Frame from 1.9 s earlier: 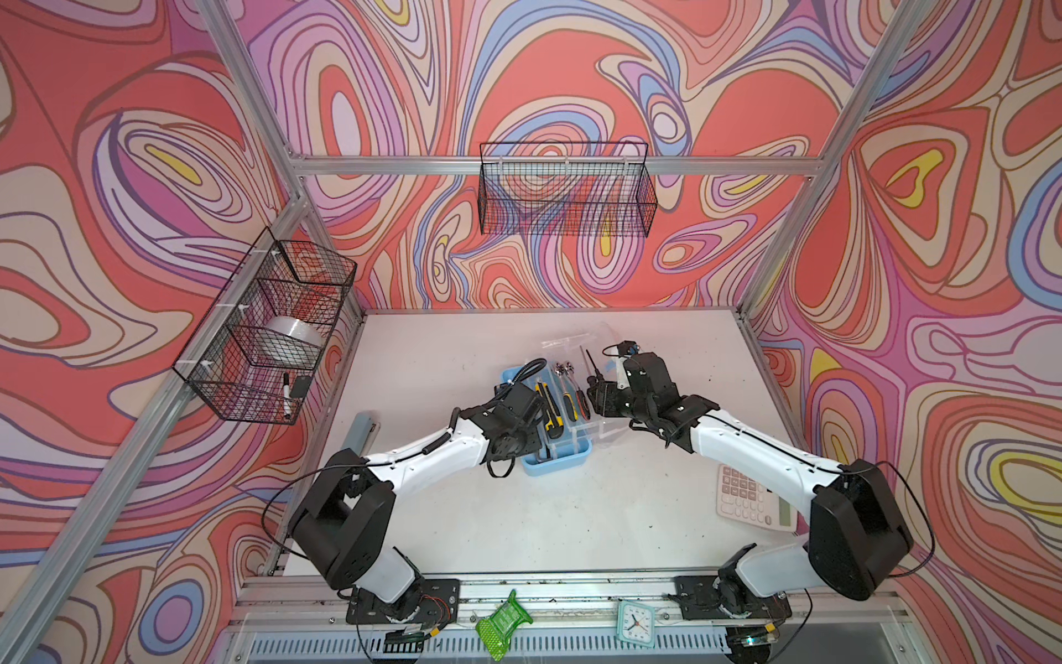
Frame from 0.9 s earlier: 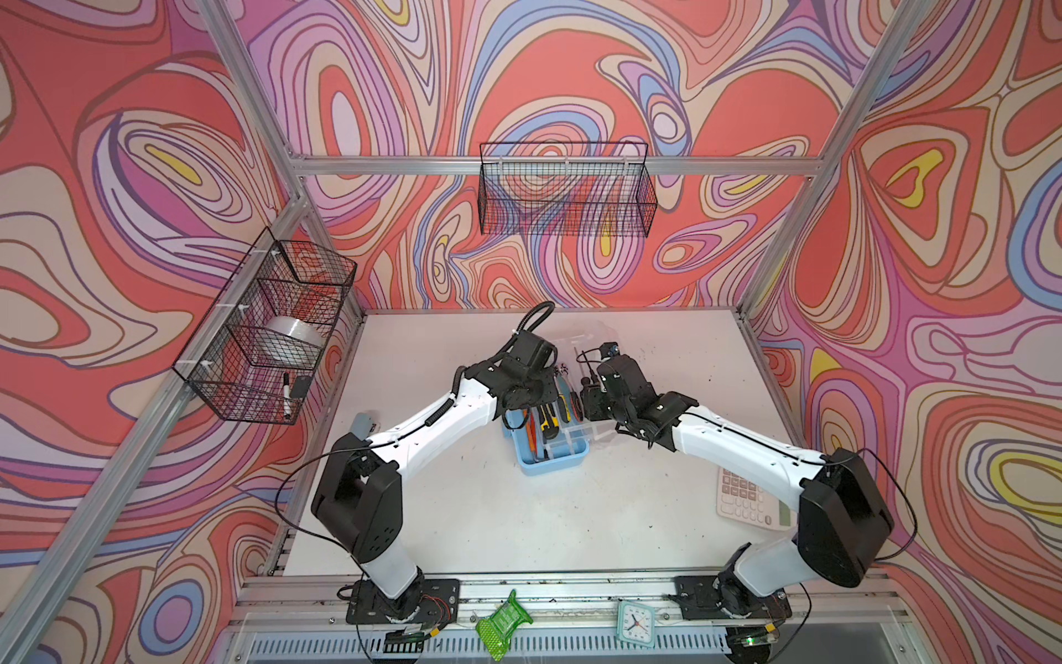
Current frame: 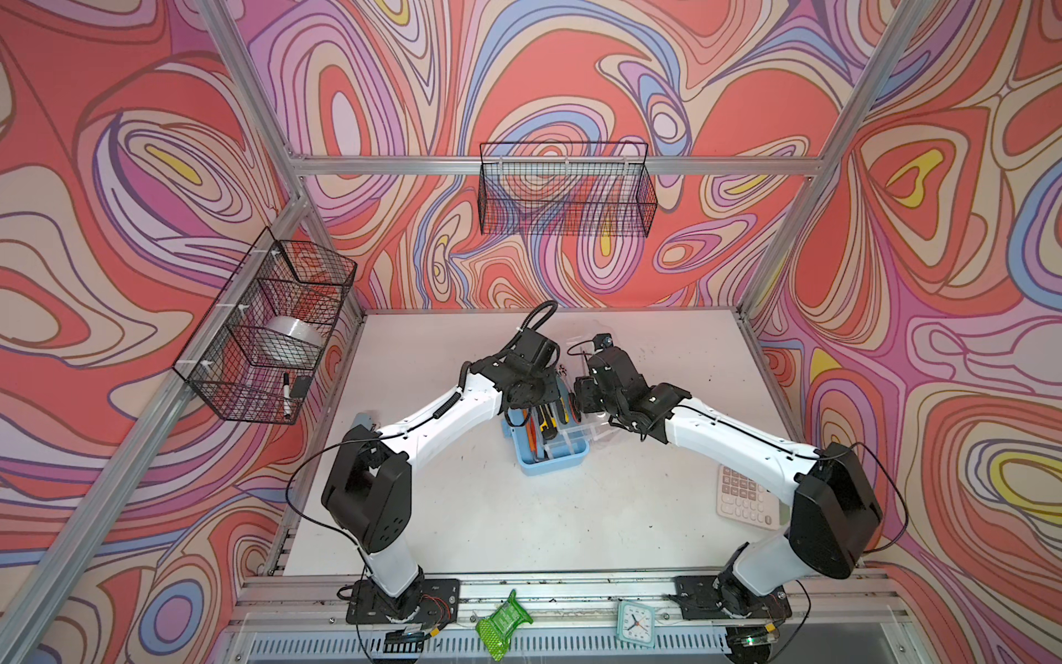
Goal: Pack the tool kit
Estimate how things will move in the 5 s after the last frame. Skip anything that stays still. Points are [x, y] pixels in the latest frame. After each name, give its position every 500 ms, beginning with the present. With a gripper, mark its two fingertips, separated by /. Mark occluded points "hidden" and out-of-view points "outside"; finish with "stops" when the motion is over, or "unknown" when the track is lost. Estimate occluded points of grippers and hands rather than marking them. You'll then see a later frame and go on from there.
blue toolbox with clear lid: [564, 403] [564, 403] [561, 405] [553, 408] [549, 415] [549, 418] [564, 414] stops
robot's left gripper: [541, 392]/[551, 390] [541, 392]/[549, 390] [537, 393]/[545, 391] [533, 399]/[542, 396] [497, 414]/[515, 408] [489, 427]/[505, 421] [509, 420]/[524, 417] [527, 426]/[544, 424] [508, 436]/[538, 439] [506, 444]/[540, 453] [509, 448]/[546, 459]
robot's right gripper: [575, 386]/[599, 383] [572, 370]/[602, 367] [605, 358]/[640, 358] [583, 375]/[610, 374] [563, 379]/[588, 376] [567, 385]/[594, 382] [574, 395]/[602, 391] [575, 388]/[602, 376] [570, 395]/[594, 380] [568, 398]/[588, 380] [565, 398]/[584, 381]

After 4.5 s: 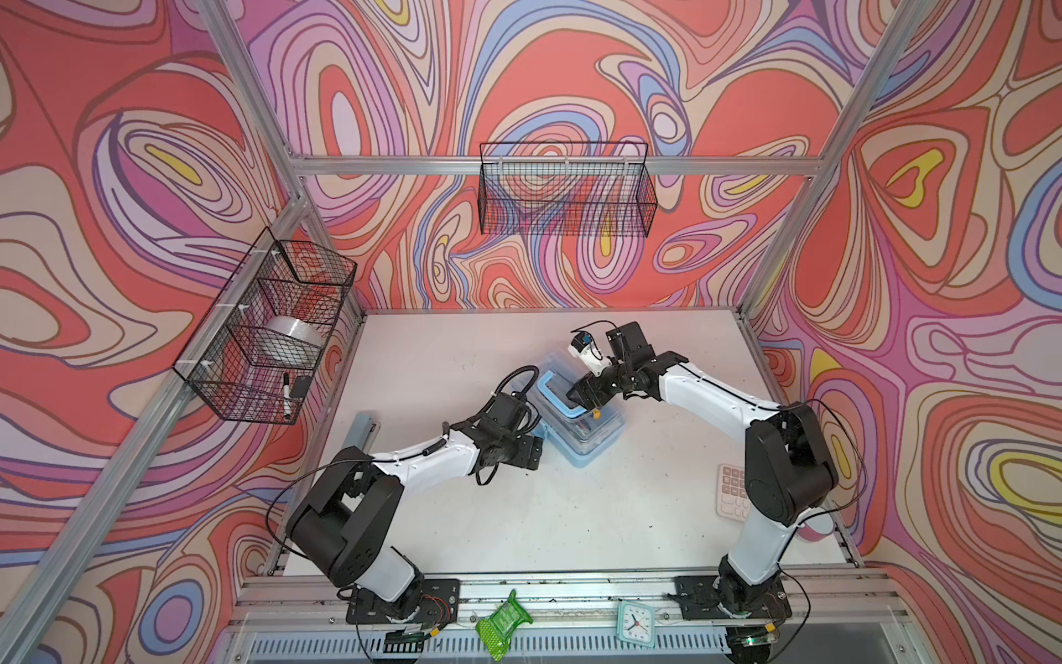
robot's left gripper: [506, 444]/[540, 453] [509, 448]/[546, 459] [511, 441]/[549, 449] [508, 437]/[544, 442] [505, 430]/[540, 434] [499, 427]/[534, 430] stops
robot's right gripper: [568, 398]/[588, 380] [565, 398]/[584, 381] [565, 398]/[584, 381] [565, 398]/[585, 381] [565, 398]/[585, 381] [565, 398]/[585, 380] [563, 394]/[586, 376] [568, 385]/[594, 369] [569, 384]/[595, 367] [566, 385]/[596, 366] [569, 372]/[594, 359]

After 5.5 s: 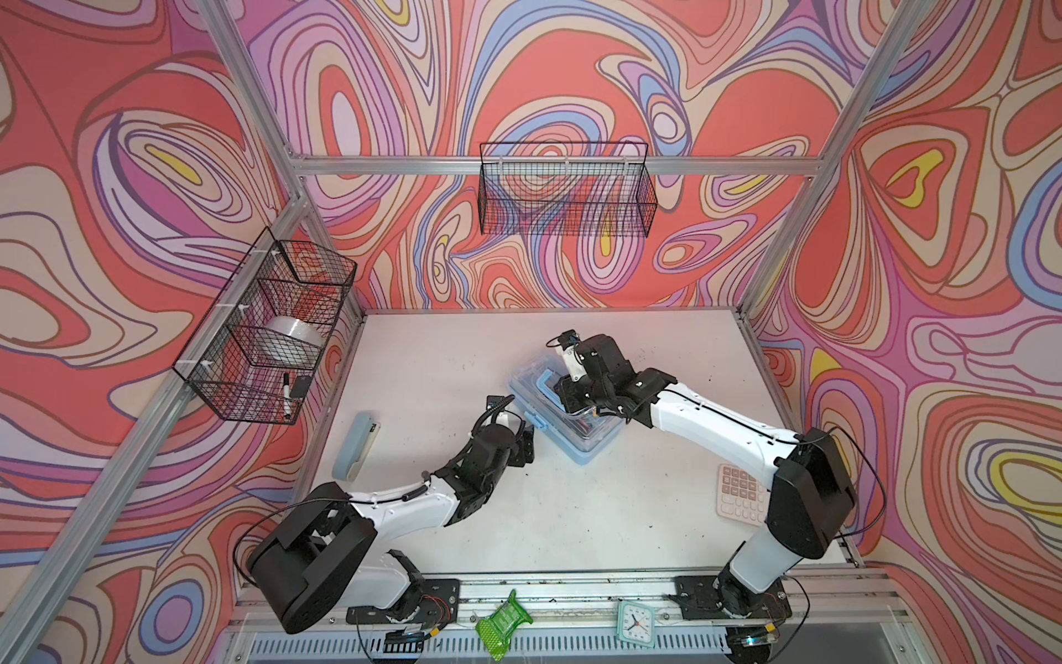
robot's left gripper: [498, 425]/[532, 428] [498, 426]/[531, 428] [498, 425]/[531, 427] [499, 426]/[532, 427] [499, 426]/[532, 427] [500, 427]/[532, 428] [503, 426]/[535, 427] [508, 423]/[539, 425] [513, 417]/[543, 418] [510, 405]/[543, 406] [490, 434]/[524, 438]
robot's right gripper: [556, 388]/[562, 385] [547, 403]/[547, 403] [542, 413]/[542, 413] [537, 423]/[541, 422] [537, 424]/[539, 423] [542, 423]/[543, 423] [545, 421]/[546, 420] [547, 420]/[548, 420] [548, 410]/[549, 410] [554, 402]/[565, 399] [548, 407]/[571, 397]

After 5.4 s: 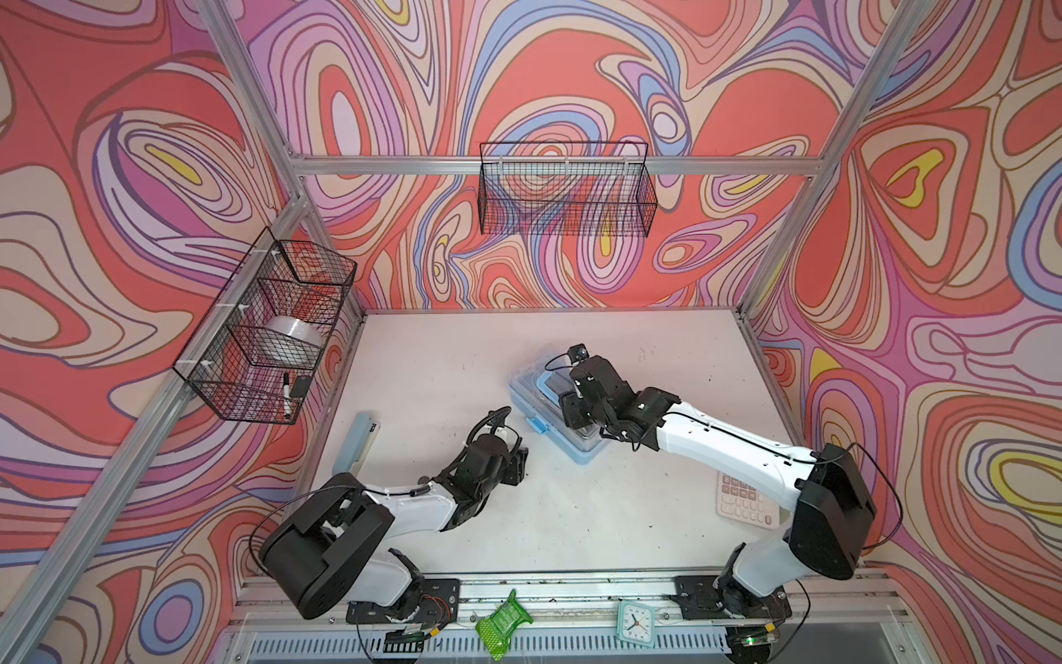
robot's left gripper: [504, 447]/[526, 451] [515, 421]/[538, 424] [523, 412]/[545, 415] [507, 421]/[535, 426] [501, 444]/[528, 451] [513, 434]/[536, 439] [516, 424]/[538, 430] [517, 420]/[539, 425] [518, 419]/[540, 425] [528, 420]/[549, 431] [528, 425]/[547, 437]
robot's right gripper: [560, 402]/[584, 393] [567, 405]/[592, 397] [573, 406]/[597, 398] [577, 402]/[602, 394] [583, 392]/[609, 383] stops

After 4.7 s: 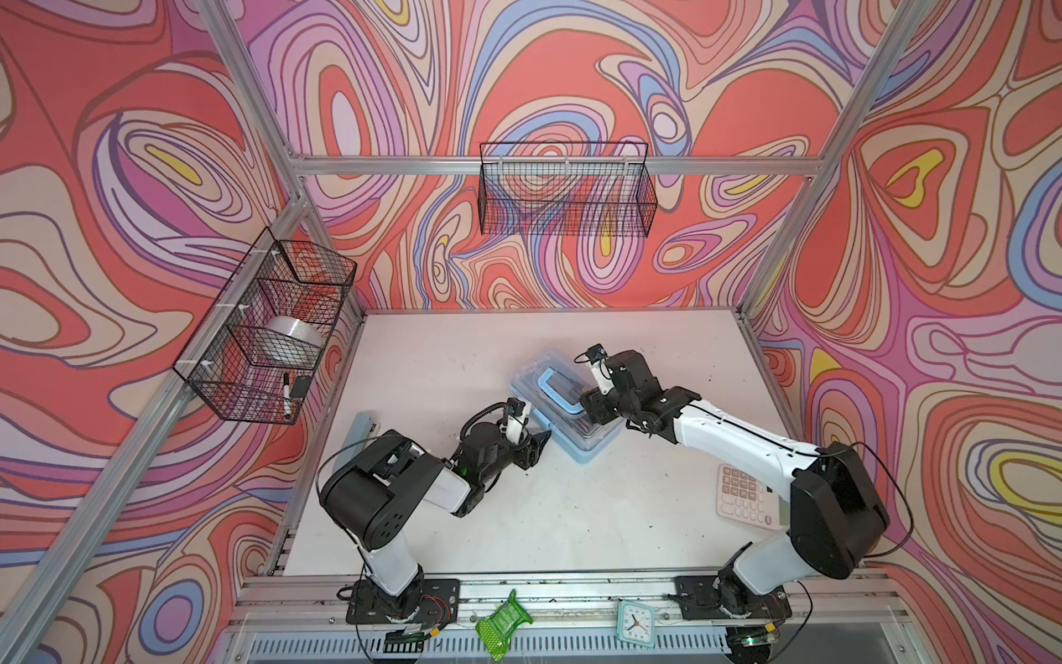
robot's right gripper: [581, 400]/[606, 387] [580, 398]/[605, 385] [580, 397]/[604, 384] [580, 397]/[604, 384] [580, 397]/[604, 384] [580, 397]/[605, 384] [581, 396]/[605, 384] [581, 396]/[606, 382] [576, 385]/[602, 368] [570, 392]/[590, 374] [568, 394]/[584, 375]

